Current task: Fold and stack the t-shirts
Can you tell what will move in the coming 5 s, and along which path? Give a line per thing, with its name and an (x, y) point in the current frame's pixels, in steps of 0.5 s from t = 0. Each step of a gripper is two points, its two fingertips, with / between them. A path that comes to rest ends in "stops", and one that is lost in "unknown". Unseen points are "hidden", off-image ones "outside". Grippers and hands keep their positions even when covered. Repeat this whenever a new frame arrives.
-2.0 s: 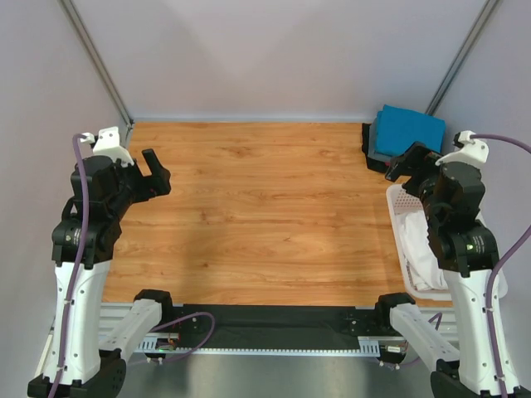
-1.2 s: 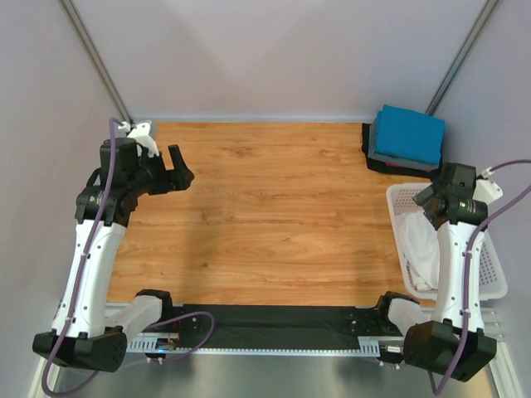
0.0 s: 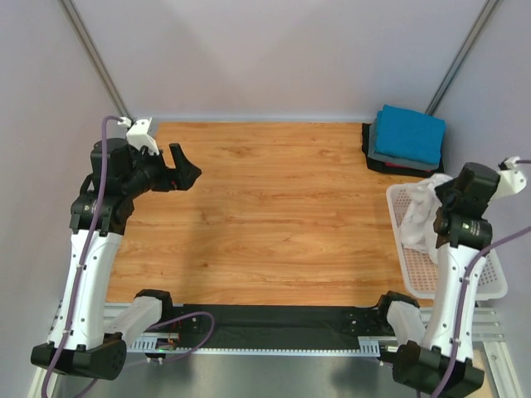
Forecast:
white t-shirt: (430, 218) (353, 155) (228, 215) (232, 222) (232, 223) (232, 223) (229, 222) (221, 217) (213, 214) (205, 220) (205, 220)
robot's left gripper: (173, 170)/(200, 170) (178, 167)/(203, 169) (147, 202)/(178, 199) (190, 244)/(209, 229) (222, 250)/(242, 241) (231, 259)/(252, 251) (243, 253)/(243, 253) (219, 179)/(219, 179) (183, 188)/(183, 188) (178, 194)/(178, 194) (177, 197)/(177, 197)
robot's right gripper: (449, 186)/(449, 186) (328, 104)/(328, 104) (240, 195)/(241, 195) (260, 221)/(283, 221) (293, 213)/(318, 215) (299, 223)/(324, 225) (296, 219)/(317, 222) (285, 208)/(302, 211) (276, 208)/(290, 210) (261, 199)/(272, 200) (255, 195)/(264, 196)

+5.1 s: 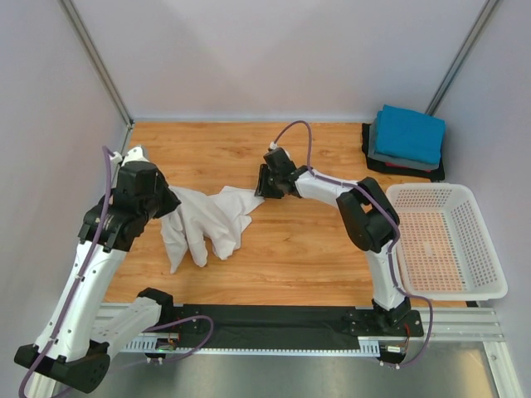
white t-shirt: (205, 220) (196, 198) (222, 161) (254, 226) (255, 214) (253, 197) (253, 197) (253, 197) (253, 197) (252, 196) (245, 194)
robot's left gripper: (176, 196)/(176, 196) (155, 160)/(155, 160) (108, 135)/(108, 135) (184, 222)/(184, 222) (201, 197)/(201, 197) (176, 177)/(204, 174) (171, 245)/(189, 229) (173, 243)/(184, 228) (177, 233)/(181, 227) (175, 222)/(175, 222) (123, 172)/(123, 172)
robot's right gripper: (256, 194)/(264, 195) (271, 176)/(271, 176) (357, 123)/(357, 123) (355, 202)/(355, 202) (341, 163)/(341, 163) (331, 169)/(331, 169) (333, 178)/(333, 178) (332, 183)/(332, 183) (332, 183)/(332, 183) (332, 181)/(332, 181) (342, 142)/(342, 142)

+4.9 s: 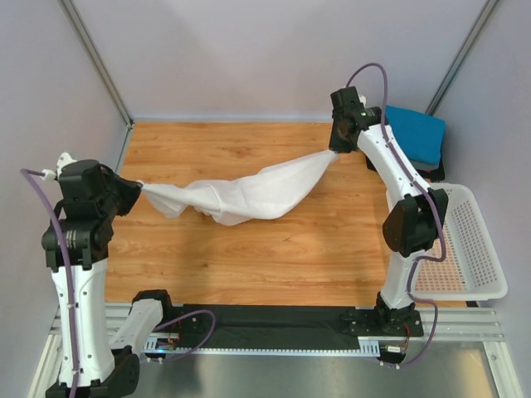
white t-shirt: (249, 192) (230, 203) (245, 228) (239, 216) (237, 209) (232, 194) (223, 237) (238, 233) stops
robot's left gripper: (139, 183)/(139, 183) (73, 140)/(73, 140) (143, 181)/(143, 181) (149, 175)/(149, 175) (144, 170)/(144, 170) (84, 139)/(84, 139) (82, 153)/(82, 153) (147, 183)/(147, 183) (149, 191)/(149, 191) stops
robot's right gripper: (339, 151)/(339, 151) (360, 135)/(360, 135) (354, 211)/(354, 211) (339, 170)/(339, 170) (345, 175)/(345, 175) (372, 169)/(372, 169) (370, 196)/(370, 196) (345, 199)/(345, 199) (320, 178)/(346, 182) (267, 235)/(292, 233) (242, 272)/(262, 265)

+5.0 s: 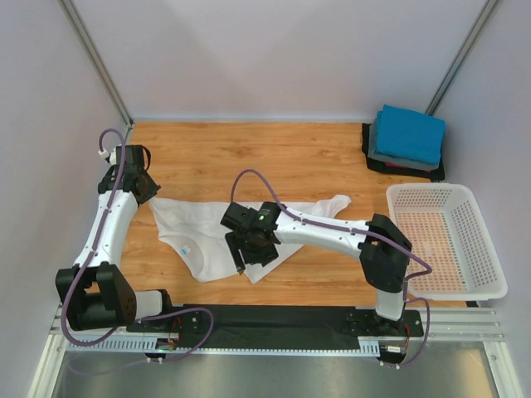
white t-shirt: (239, 233) (239, 233) (239, 232) (239, 232) (238, 225) (235, 187) (242, 171) (217, 195) (214, 223) (251, 234) (261, 219)
robot's left gripper: (149, 194)/(149, 194) (149, 193)/(149, 193) (150, 193)/(150, 193) (149, 193)/(149, 193) (144, 181)/(144, 181) (107, 117)/(107, 117) (81, 98)/(81, 98) (45, 139)/(45, 139) (39, 144)/(39, 144) (136, 142)/(136, 142) (167, 146)/(167, 146)
robot's right gripper: (242, 272)/(262, 265) (249, 289)/(265, 278) (249, 285)/(262, 275) (255, 277)/(255, 277) (255, 243)/(255, 243) (333, 150)/(333, 150) (374, 126)/(374, 126) (385, 147)/(385, 147) (390, 155)/(390, 155) (363, 177)/(363, 177) (350, 172)/(350, 172)

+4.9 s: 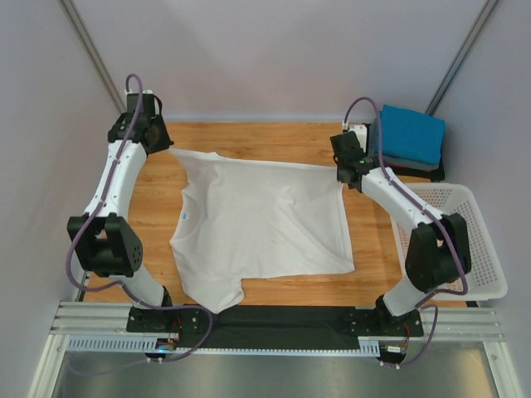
white t-shirt: (261, 221) (261, 210) (262, 202) stops
robot's left gripper: (165, 145)/(165, 145) (173, 136)/(173, 136) (188, 124)/(188, 124) (185, 127)/(185, 127) (175, 129)/(199, 123) (168, 179)/(192, 168) (175, 231)/(196, 221) (178, 233)/(198, 223) (180, 236)/(200, 227) stops
robot's right gripper: (352, 175)/(352, 175) (347, 153)/(347, 153) (346, 152)/(346, 152) (344, 149)/(344, 149) (332, 149)/(351, 148) (336, 186)/(349, 189) (334, 205)/(341, 206) (340, 209)/(346, 209) stops

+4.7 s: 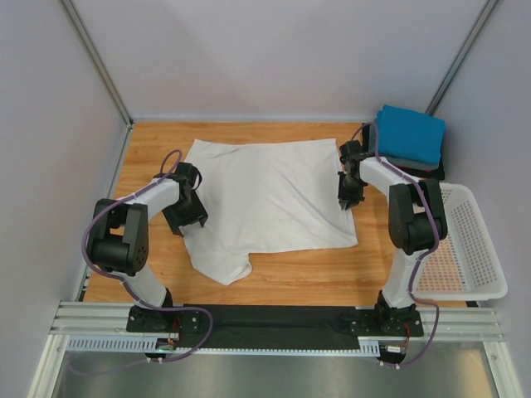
white t-shirt: (264, 200) (264, 200) (265, 201) (265, 201) (265, 201) (264, 202) (264, 216) (271, 247) stops
robot's left gripper: (183, 235)/(201, 226) (182, 234)/(201, 225) (181, 234)/(199, 225) (179, 232)/(197, 225) (182, 173)/(202, 165) (211, 179)/(224, 173) (212, 202)/(224, 197) (200, 235)/(214, 230) (189, 171)/(211, 158) (182, 171)/(197, 155) (196, 190)/(209, 177)
robot's right gripper: (344, 208)/(346, 208) (345, 208)/(345, 208) (352, 206)/(352, 206) (354, 208)/(354, 208) (339, 162)/(344, 163) (323, 172)/(323, 172) (330, 188)/(330, 188) (337, 215)/(337, 215) (322, 165)/(341, 172) (337, 150)/(358, 165) (344, 156)/(362, 169)

